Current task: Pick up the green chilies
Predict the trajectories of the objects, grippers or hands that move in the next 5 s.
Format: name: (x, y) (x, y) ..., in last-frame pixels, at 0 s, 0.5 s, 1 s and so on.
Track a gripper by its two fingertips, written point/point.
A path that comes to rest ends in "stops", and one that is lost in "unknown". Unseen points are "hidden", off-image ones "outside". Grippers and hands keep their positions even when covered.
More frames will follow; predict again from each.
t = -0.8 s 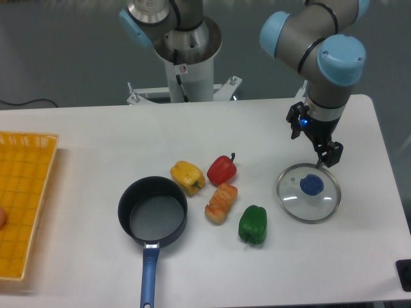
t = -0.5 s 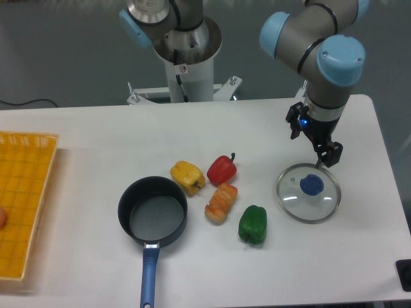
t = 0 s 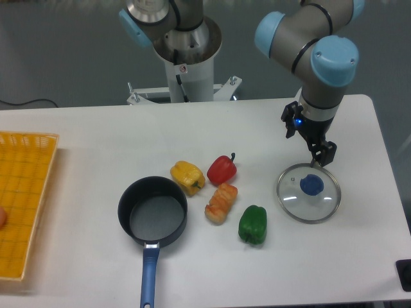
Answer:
gripper: (312, 165)/(290, 138) (311, 158)/(287, 133) (300, 164)/(272, 141) (285, 171)/(254, 154) (281, 183)/(250, 170) (280, 197)/(247, 185) (277, 208)/(244, 197) (273, 216)/(240, 205) (272, 220)/(239, 209) (270, 223)/(238, 212) (271, 225)/(240, 215)

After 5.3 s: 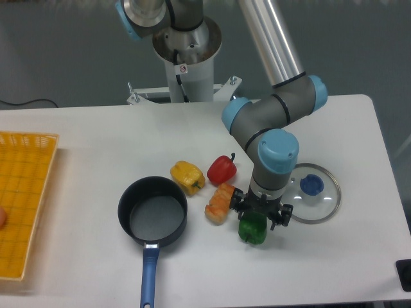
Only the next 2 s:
green bell pepper: (253, 225) (255, 224) (257, 223) (261, 215) (265, 207)
gripper: (271, 227)/(240, 217) (269, 225)/(249, 220) (267, 225)/(252, 220) (267, 219)/(252, 214) (277, 198)/(262, 191)

